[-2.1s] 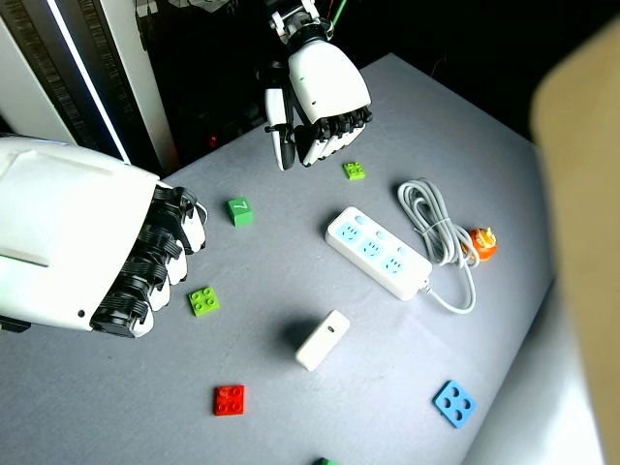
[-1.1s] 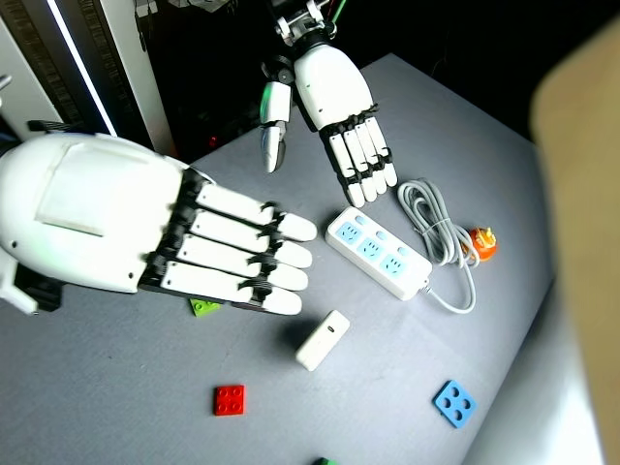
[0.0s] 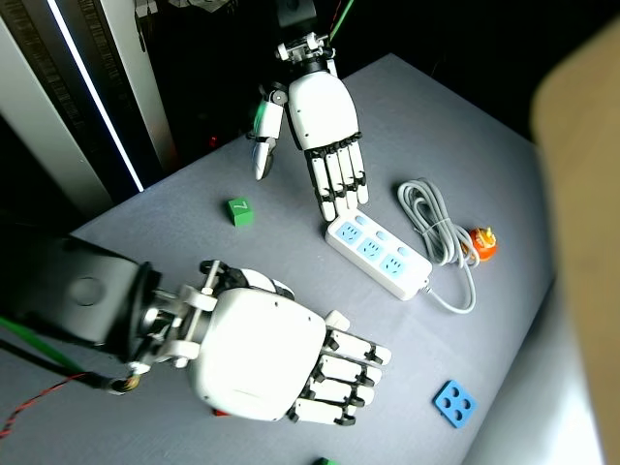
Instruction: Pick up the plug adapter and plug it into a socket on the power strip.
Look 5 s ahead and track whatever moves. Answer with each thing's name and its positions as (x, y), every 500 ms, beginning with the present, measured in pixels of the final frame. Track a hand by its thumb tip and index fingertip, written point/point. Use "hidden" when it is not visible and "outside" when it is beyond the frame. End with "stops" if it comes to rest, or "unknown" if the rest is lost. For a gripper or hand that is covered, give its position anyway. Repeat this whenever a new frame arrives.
white plug adapter: (323, 340) (323, 340) (323, 340) (323, 340) (323, 340) (323, 340) (323, 340) (324, 342) hidden hidden (297, 327)
left robot hand: (295, 308)/(389, 357) (304, 318)/(389, 364) (305, 325)/(384, 368) (308, 324)/(384, 364) (310, 323)/(384, 359) (313, 323)/(385, 358) (315, 326)/(367, 357) (314, 328)/(345, 349) (295, 324)/(328, 343) (277, 320)/(311, 336) (289, 310)/(324, 323)
right robot hand: (260, 179)/(330, 220) (255, 190)/(325, 230) (263, 197)/(332, 234) (265, 198)/(334, 236) stops

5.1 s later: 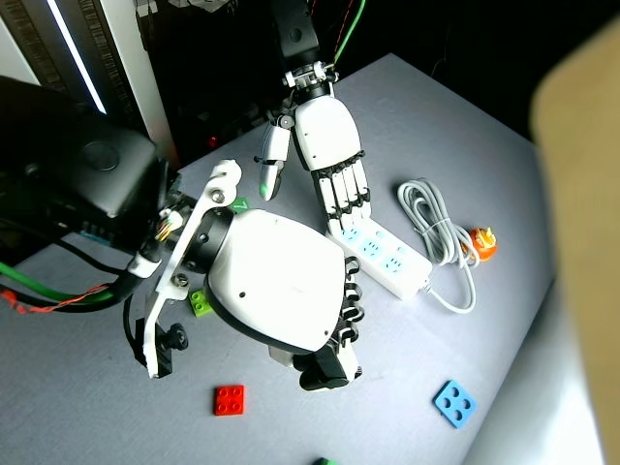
white plug adapter: (297, 327) (296, 257) (313, 271) (330, 286) (381, 269) (402, 255) (407, 252) (404, 257) (405, 256) stops
left robot hand: (293, 308)/(327, 320) (291, 242)/(320, 251) (309, 255)/(340, 265) (327, 268)/(360, 280) (378, 252)/(410, 263) (399, 239)/(430, 251) stops

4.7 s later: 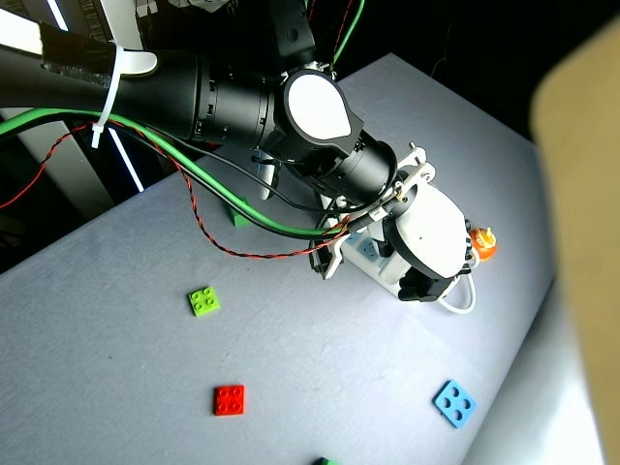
left robot hand: (402, 239)/(432, 251) (403, 235)/(433, 247) (400, 238)/(430, 250) (397, 241)/(426, 252) (396, 244)/(425, 255) (395, 245)/(424, 256) (395, 246)/(424, 256) (393, 244)/(426, 254) (391, 240)/(433, 248) (388, 236)/(440, 242) (376, 222)/(443, 228)

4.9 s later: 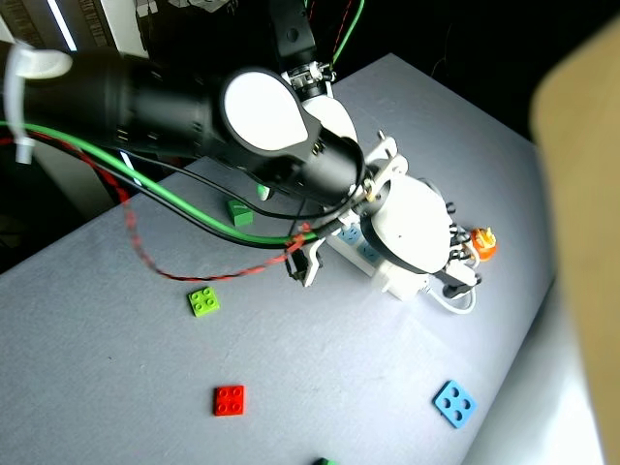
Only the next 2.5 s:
left robot hand: (386, 225)/(449, 230) (339, 211)/(418, 223) (257, 232)/(327, 242) (237, 236)/(297, 244) (218, 239)/(266, 245) (199, 242)/(235, 247)
right robot hand: (263, 200)/(337, 237) (273, 200)/(341, 237) (287, 190)/(349, 233) (300, 181)/(350, 209) (314, 173)/(352, 185) (327, 165)/(354, 161)

